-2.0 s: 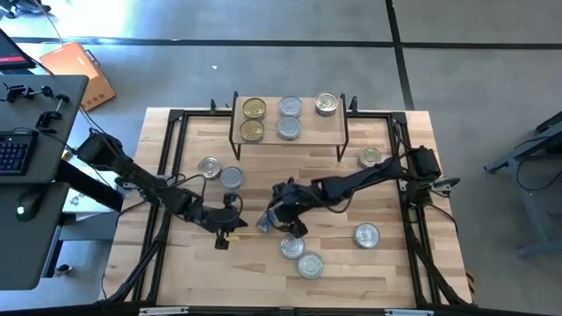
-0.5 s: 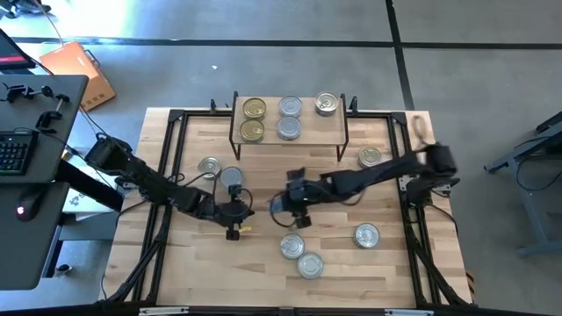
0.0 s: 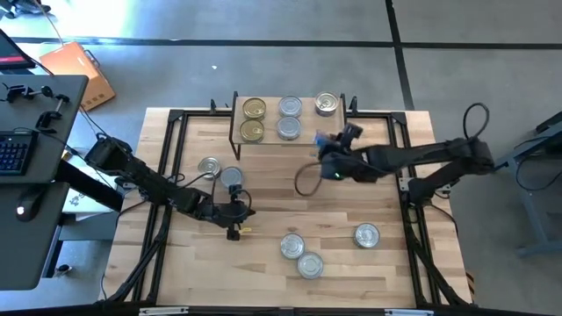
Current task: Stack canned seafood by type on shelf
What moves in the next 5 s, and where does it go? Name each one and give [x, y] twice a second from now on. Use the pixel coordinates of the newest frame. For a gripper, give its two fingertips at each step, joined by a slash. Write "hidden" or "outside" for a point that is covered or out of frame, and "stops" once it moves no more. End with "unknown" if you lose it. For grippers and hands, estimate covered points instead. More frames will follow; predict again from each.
blue-labelled pull-tab can: [323, 140] [321, 131] stops
robot's left gripper: [255, 213]/[255, 213] [255, 212]/[255, 212] [255, 212]/[255, 212] [255, 212]/[255, 212] [255, 212]/[255, 212] [255, 212]/[255, 212] [255, 212]/[255, 212] [255, 212]/[255, 212] [262, 212]/[262, 212] [265, 207]/[265, 207] [266, 201]/[266, 201]
robot's right gripper: [325, 145]/[330, 135] [322, 140]/[326, 128] [318, 143]/[325, 127] [325, 131]/[330, 122] [323, 104]/[326, 101] [323, 104]/[323, 103] [321, 110]/[321, 110] [306, 119]/[306, 119] [300, 196]/[300, 196] [304, 208]/[304, 208] [304, 198]/[305, 189]

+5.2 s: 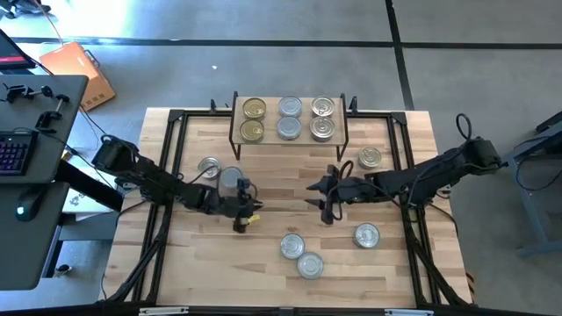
grey-topped can: [232, 178] [230, 174] [229, 173] [229, 175] [252, 197] [262, 221] [267, 229] [267, 229] [270, 219] [273, 212] [272, 212]
robot's left gripper: [263, 203]/[262, 205] [234, 184]/[235, 191] [242, 198]/[243, 202] [232, 176]/[233, 177] [249, 199]/[249, 199] [257, 227]/[257, 227] [272, 224]/[272, 224] [272, 218]/[272, 218] [271, 210]/[271, 210] [266, 204]/[266, 204] [258, 203]/[258, 203]
robot's right gripper: [305, 200]/[307, 189] [305, 193]/[307, 183] [305, 195]/[307, 185] [305, 195]/[307, 184] [306, 205]/[307, 194] [296, 221]/[295, 210] [289, 227]/[288, 217] [288, 224]/[287, 213] [286, 223]/[285, 212] [281, 227]/[277, 213] [276, 225]/[273, 218]

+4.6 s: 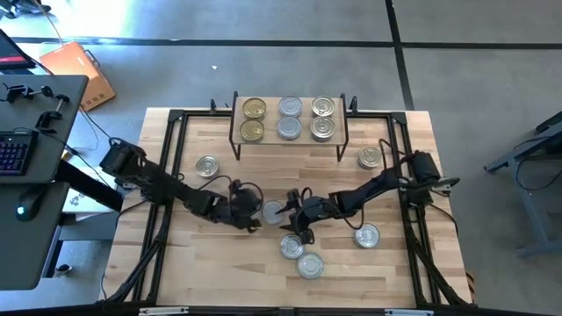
grey-topped can: [273, 212] [271, 212] [272, 207] [274, 200] [275, 198] [275, 199] [276, 200] [277, 201] [278, 202] [277, 208] [275, 212]
robot's left gripper: [263, 201]/[263, 201] [257, 205]/[257, 205] [256, 213]/[256, 213] [261, 221]/[261, 221] [272, 209]/[271, 218] [271, 201]/[270, 212] [270, 201]/[270, 211] [267, 200]/[269, 209] [267, 206]/[269, 212] [271, 208]/[273, 215] [272, 208]/[273, 215]
robot's right gripper: [280, 227]/[276, 214] [276, 223]/[274, 219] [276, 216]/[276, 216] [276, 207]/[276, 207] [276, 208]/[276, 208] [276, 209]/[276, 209] [275, 208]/[275, 208] [273, 207]/[273, 207] [275, 210]/[274, 203] [281, 224]/[274, 210] [276, 215]/[271, 202]

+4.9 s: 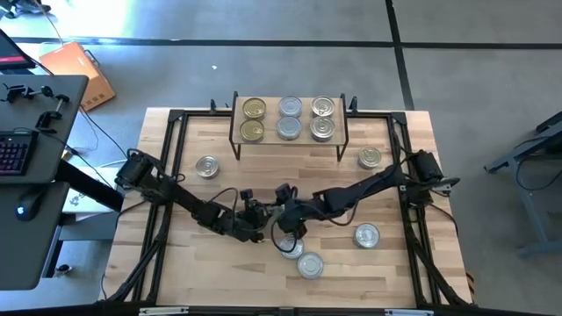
grey-topped can: [276, 212] [275, 212] [278, 196] [287, 147] [291, 107] stops
robot's left gripper: [271, 206]/[273, 214] [271, 208]/[273, 215] [269, 204]/[272, 214] [263, 206]/[267, 215] [264, 203]/[267, 212] [263, 203]/[267, 212] [263, 203]/[267, 212] [263, 203]/[267, 212] [263, 203]/[267, 212] [263, 204]/[266, 213] [232, 185]/[238, 192]
robot's right gripper: [276, 217]/[271, 204] [279, 215]/[275, 203] [285, 205]/[283, 198] [291, 139]/[292, 131] [293, 112]/[294, 105] [293, 111]/[295, 99] [293, 113]/[294, 100] [292, 115]/[292, 102] [282, 142]/[282, 128] [286, 213]/[284, 199] [290, 216]/[289, 203]

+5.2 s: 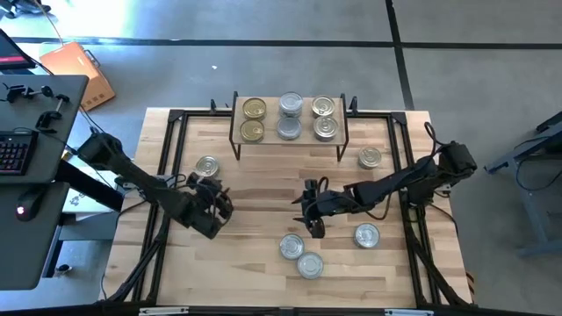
bright silver can: [366, 235] [366, 235] [366, 235] [366, 235] [366, 235] hidden hidden [313, 213] [304, 208] stops
robot's left gripper: [222, 181]/[229, 187] [225, 190]/[232, 196] [235, 187]/[241, 194] [223, 185]/[230, 191] [223, 187]/[230, 193] [223, 189]/[230, 195] [229, 191]/[235, 197] [236, 192]/[241, 199] [267, 206]/[269, 216] [293, 206]/[294, 218] [296, 206]/[292, 221]
robot's right gripper: [294, 218]/[292, 204] [318, 233]/[314, 220] [323, 232]/[321, 218] [354, 220]/[355, 207] [357, 219]/[358, 207] [365, 236]/[364, 225] [355, 239]/[355, 239] [312, 216]/[312, 216] [319, 208]/[319, 201] [319, 211]/[318, 199] [307, 221]/[306, 206]

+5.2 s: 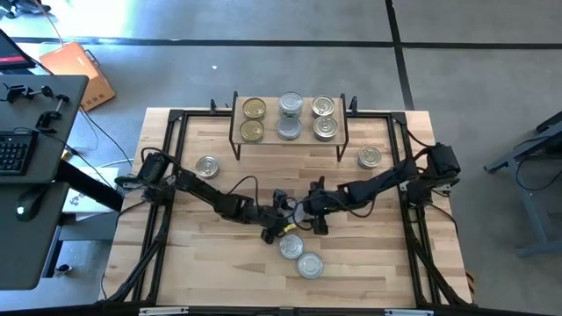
bright silver can: [300, 211] [298, 211] [295, 211] [292, 209] [286, 200] [274, 169] [259, 119] [256, 104] stops
robot's left gripper: [295, 209]/[291, 223] [293, 215]/[291, 221] [294, 218]/[294, 218] [293, 221]/[293, 221] [292, 217]/[292, 217] [277, 181]/[277, 181] [263, 119]/[263, 119] [260, 111]/[260, 111] [259, 110]/[259, 110] [258, 106]/[258, 106] [257, 92]/[257, 92]
robot's right gripper: [303, 221]/[302, 206] [302, 220]/[302, 205] [311, 215]/[313, 199] [323, 211]/[326, 194] stops

